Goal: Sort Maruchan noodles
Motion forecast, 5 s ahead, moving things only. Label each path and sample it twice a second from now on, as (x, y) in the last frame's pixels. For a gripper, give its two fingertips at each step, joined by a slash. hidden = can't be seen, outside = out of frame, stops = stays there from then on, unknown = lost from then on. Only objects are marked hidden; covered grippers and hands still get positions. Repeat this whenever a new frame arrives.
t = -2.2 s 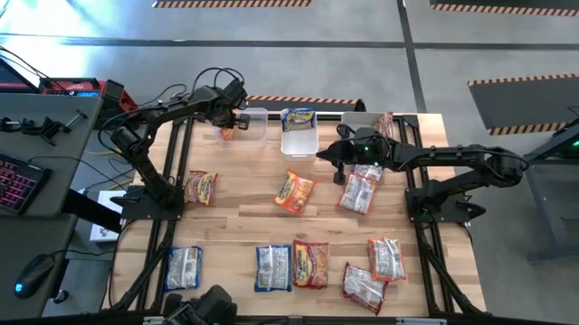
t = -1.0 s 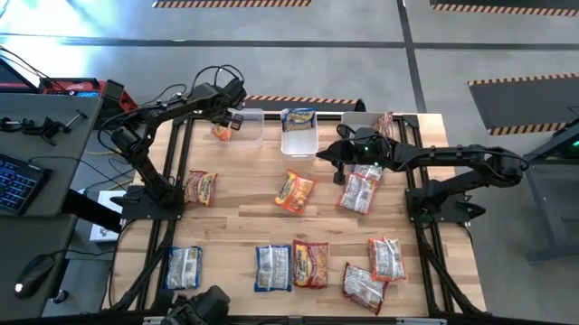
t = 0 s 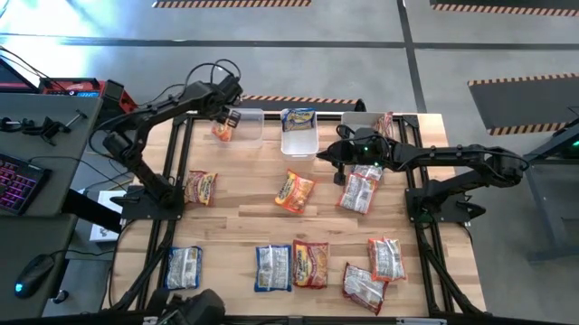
robot's left gripper: (210, 112)/(217, 115) (222, 103)/(227, 105) (261, 137)/(261, 137) (260, 159)/(260, 159) (260, 159)/(260, 160) (260, 160)/(260, 160) (260, 160)/(260, 161) (260, 163)/(260, 163) (262, 162)/(262, 163) (262, 165)/(262, 165) (263, 172)/(263, 172)
robot's right gripper: (317, 156)/(317, 156) (317, 156)/(317, 155) (316, 154)/(316, 154) (321, 147)/(321, 147) (352, 173)/(352, 173) (357, 187)/(357, 187) (319, 216)/(319, 216) (312, 238)/(312, 229) (312, 246)/(312, 235) (315, 255)/(314, 244) (316, 257)/(314, 246)

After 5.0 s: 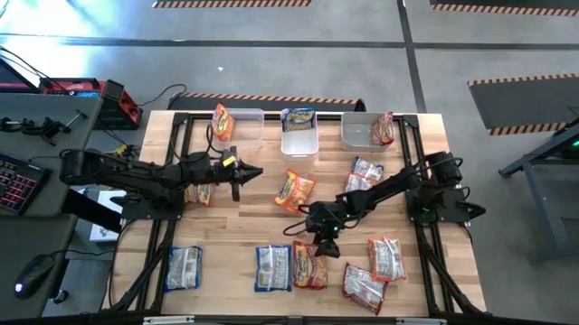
dark red noodle packet: (310, 265) (304, 249) (298, 233) (289, 218) (282, 204) (282, 204) (282, 205) (280, 201) (284, 203) (289, 204) (290, 200)
robot's left gripper: (263, 172)/(263, 172) (263, 186)/(264, 188) (263, 192)/(263, 196) (260, 194)/(261, 201) (265, 202)/(268, 212) (269, 200)/(272, 212) (270, 208)/(271, 210) (264, 197)/(264, 197) (271, 195)/(271, 195) (284, 196)/(284, 196) (287, 188)/(287, 188)
robot's right gripper: (316, 257)/(314, 246) (315, 251)/(314, 248) (305, 226)/(305, 226) (300, 211)/(300, 211) (293, 205)/(293, 205) (292, 205)/(292, 205) (291, 206)/(291, 205) (300, 209)/(304, 198) (304, 201)/(307, 186) (296, 194)/(302, 181) (295, 200)/(301, 188)

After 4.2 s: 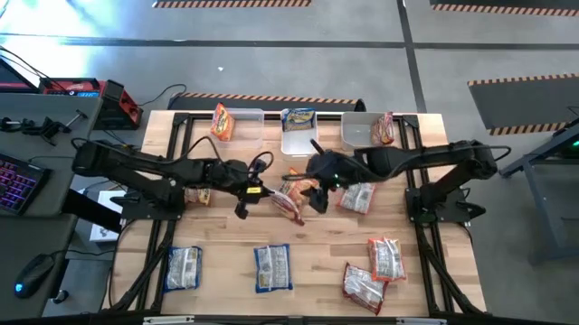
dark red noodle packet: (288, 206) (289, 202) (290, 198) (293, 195) (296, 193) (299, 191) (303, 190) (309, 191) (316, 195) stops
robot's left gripper: (274, 194)/(274, 194) (287, 193)/(287, 193) (287, 189)/(287, 189) (288, 188)/(288, 188) (287, 183)/(286, 189) (290, 172)/(290, 181) (287, 165)/(288, 174) (282, 156)/(284, 165) (283, 159)/(285, 168) stops
robot's right gripper: (301, 193)/(306, 179) (296, 199)/(302, 187) (298, 201)/(303, 188) (297, 205)/(301, 194) (297, 198)/(297, 197) (300, 186)/(300, 186) (302, 176)/(302, 176) (303, 169)/(303, 169) (328, 191)/(331, 183) (328, 183)/(330, 176) (322, 188)/(324, 182)

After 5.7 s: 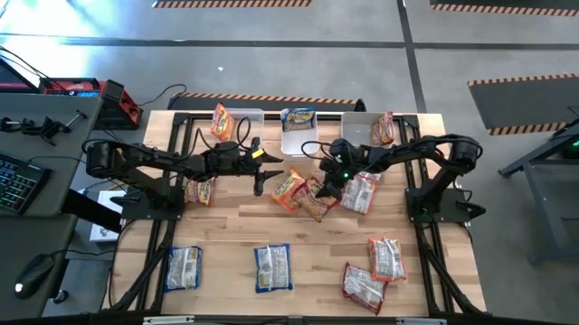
dark red noodle packet: (315, 199) (310, 187) (361, 146) (381, 130) (380, 128) (380, 127) (380, 125) (381, 125) (376, 125) stops
robot's right gripper: (316, 197)/(316, 194) (311, 183)/(311, 183) (363, 133)/(363, 133) (375, 122)/(375, 122) (372, 122)/(372, 122) (372, 122)/(372, 122) (374, 116)/(374, 116) (377, 113)/(377, 113) (375, 113)/(375, 113) (375, 115)/(375, 115) (374, 124)/(383, 122)

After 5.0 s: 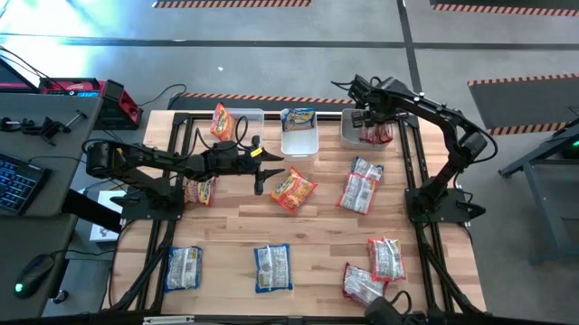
robot's right gripper: (374, 124)/(383, 122) (368, 135)/(379, 134) (364, 126)/(373, 126) (363, 126)/(371, 127) (362, 119)/(372, 122) (364, 125)/(369, 126) (368, 116)/(369, 116) (376, 120)/(376, 120) (374, 129)/(374, 129) (374, 127)/(379, 125) (370, 115)/(379, 110)

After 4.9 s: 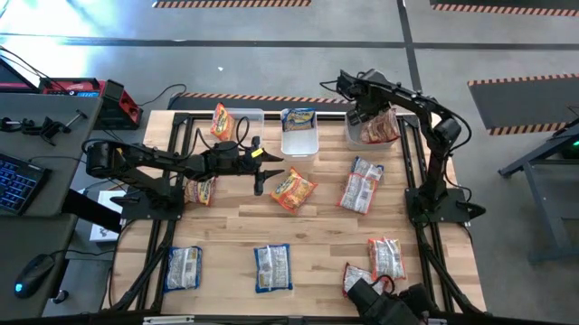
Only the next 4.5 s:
robot's right gripper: (372, 117)/(381, 112) (374, 129)/(381, 126) (370, 131)/(377, 130) (370, 129)/(383, 128) (367, 134)/(379, 133) (370, 131)/(371, 131) (378, 129)/(379, 129) (365, 131)/(378, 131) (365, 133)/(378, 134) (365, 134)/(370, 134)

